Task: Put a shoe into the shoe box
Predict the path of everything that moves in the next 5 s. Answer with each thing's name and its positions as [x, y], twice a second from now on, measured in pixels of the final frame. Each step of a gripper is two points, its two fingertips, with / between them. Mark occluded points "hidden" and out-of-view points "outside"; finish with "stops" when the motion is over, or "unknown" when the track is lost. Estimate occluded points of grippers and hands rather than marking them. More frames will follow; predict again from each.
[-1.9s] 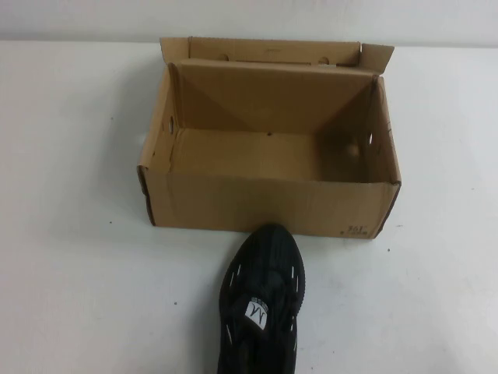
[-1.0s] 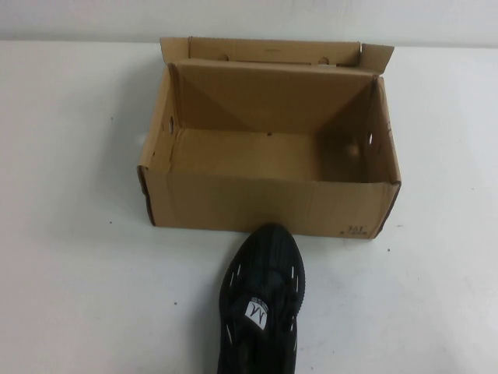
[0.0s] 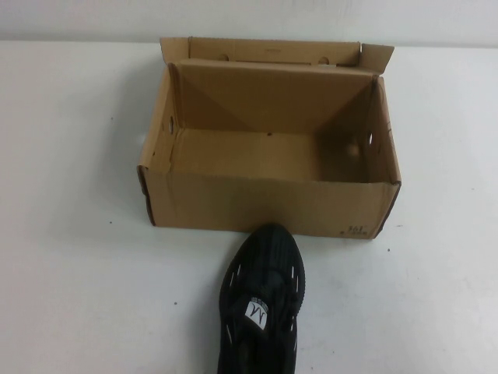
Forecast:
black sneaker: [261, 310] [261, 310] [261, 310] [261, 310] [261, 310] [261, 310] [261, 310] [257, 314] [252, 320] [230, 306] [199, 257]
robot's left gripper: outside outside outside outside outside outside outside outside outside outside [13, 203]/[53, 235]
robot's right gripper: outside outside outside outside [461, 248]/[461, 248] [290, 325]/[297, 309] [236, 345]/[257, 304] [252, 328]/[266, 293] [256, 316]/[257, 314] [240, 293]/[241, 292] [208, 183]/[209, 182]

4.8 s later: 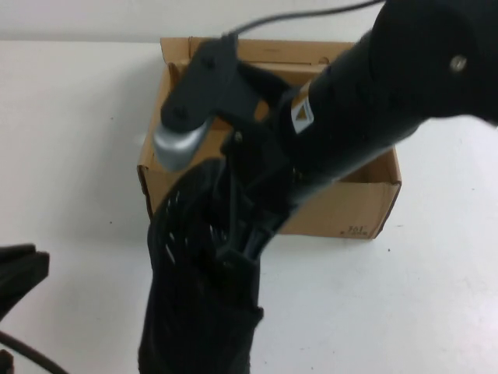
black sneaker: [202, 280] [195, 221] [188, 162] [178, 143] [166, 151] [154, 159] [155, 183] [185, 193] [204, 202] [203, 213] [195, 217]
robot's left gripper: [37, 263]/[42, 266] outside/[56, 209] [33, 132]/[88, 177] [125, 133]/[172, 177] [137, 137]/[143, 142] [134, 141]/[136, 143] [126, 175]/[128, 177] [167, 172]/[168, 174] [177, 166]/[178, 168] [168, 183]/[168, 186] [167, 186]/[167, 189]
robot's right gripper: [211, 222]/[211, 220] [204, 121]/[206, 120] [210, 100]/[212, 99] [199, 87]/[201, 86] [182, 100]/[184, 99] [168, 87]/[187, 73] [182, 50]/[200, 5] [290, 172]/[302, 121] [279, 212]/[294, 142] [244, 216]/[260, 152] [225, 218]/[231, 186]

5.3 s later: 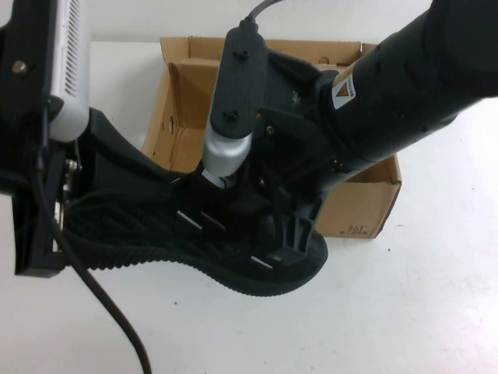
black sneaker: [191, 222] [205, 240] [257, 146] [263, 116] [254, 121] [260, 117] [264, 144] [267, 146] [265, 142] stops
robot's left gripper: [167, 186]/[167, 189] [144, 68]/[191, 117] [81, 99]/[84, 100] [88, 151]/[88, 152] [88, 153]/[88, 153] [88, 153]/[89, 154] [89, 154]/[89, 155] [71, 157]/[71, 157] outside outside outside
robot's right gripper: [224, 211]/[225, 206] [234, 221]/[234, 217] [299, 112]/[300, 109] [272, 99]/[272, 97] [268, 105]/[269, 103] [269, 100]/[270, 98] [263, 98]/[270, 82] [285, 19]/[287, 16] outside outside outside

